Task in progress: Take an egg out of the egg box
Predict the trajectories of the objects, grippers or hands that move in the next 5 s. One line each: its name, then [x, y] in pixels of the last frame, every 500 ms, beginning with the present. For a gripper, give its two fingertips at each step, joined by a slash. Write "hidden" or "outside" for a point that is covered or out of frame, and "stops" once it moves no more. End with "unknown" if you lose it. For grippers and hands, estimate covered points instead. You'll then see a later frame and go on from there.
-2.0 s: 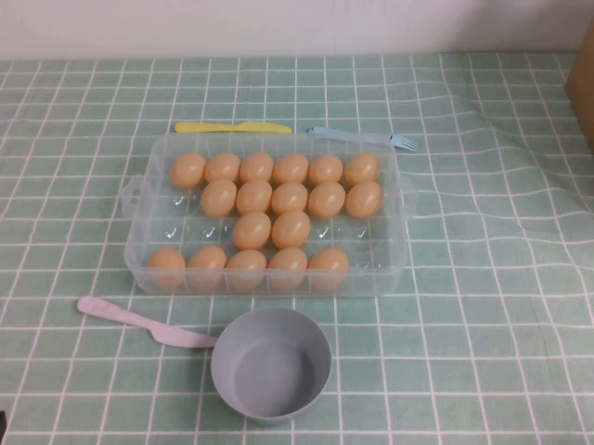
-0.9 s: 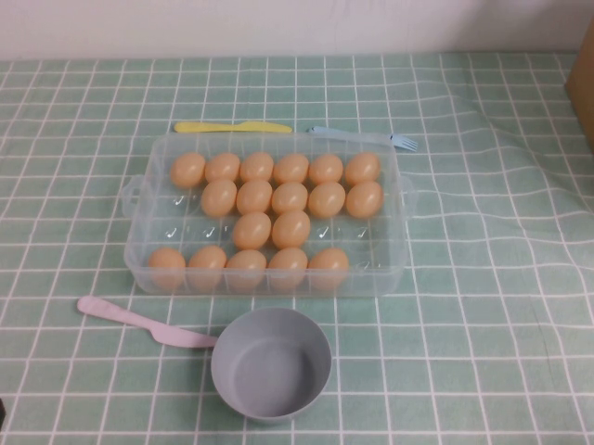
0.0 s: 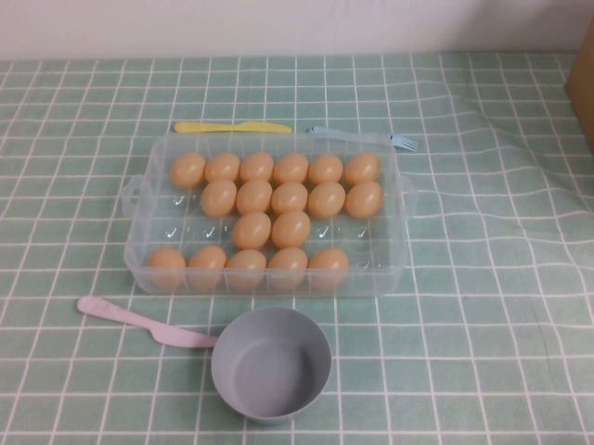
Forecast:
robot's left gripper: outside [0, 335]/[0, 335] [72, 243]/[72, 243] [165, 225]/[165, 225] [176, 226]/[185, 229] [147, 234]/[183, 240] [149, 246]/[184, 252] [150, 251]/[184, 256] [149, 251]/[184, 256] [152, 246]/[187, 251] [149, 246]/[184, 250]

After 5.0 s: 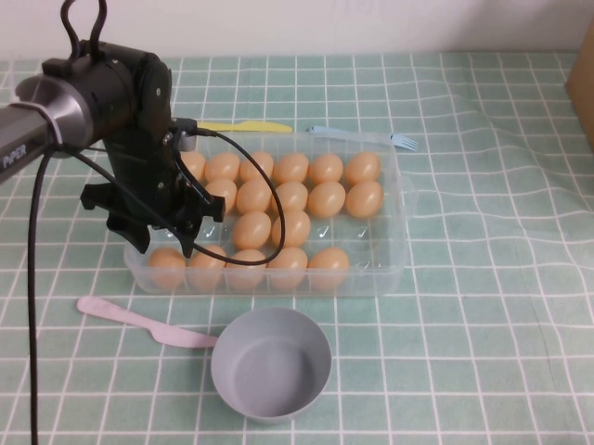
brown egg: [167, 268] [165, 267] [165, 267] [162, 226] [192, 186] [230, 314] [246, 356] [255, 358] [258, 361] [249, 359] [247, 358]
robot's left gripper: [149, 246]/[184, 250] [151, 257]/[185, 260] [153, 262]/[185, 265] [153, 241]/[184, 244] [170, 158]/[202, 173] [238, 298]/[263, 325] [244, 337]/[268, 363] [257, 339]/[280, 364] [258, 343]/[281, 368] [248, 317]/[286, 345] [214, 227]/[215, 227]

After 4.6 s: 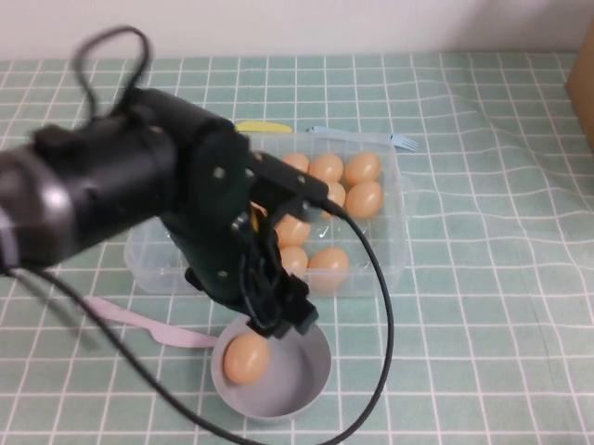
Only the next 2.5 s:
robot's left gripper: [244, 302]/[280, 327] [201, 202]/[202, 202] [148, 333]/[149, 334] [168, 327]/[168, 327] outside outside

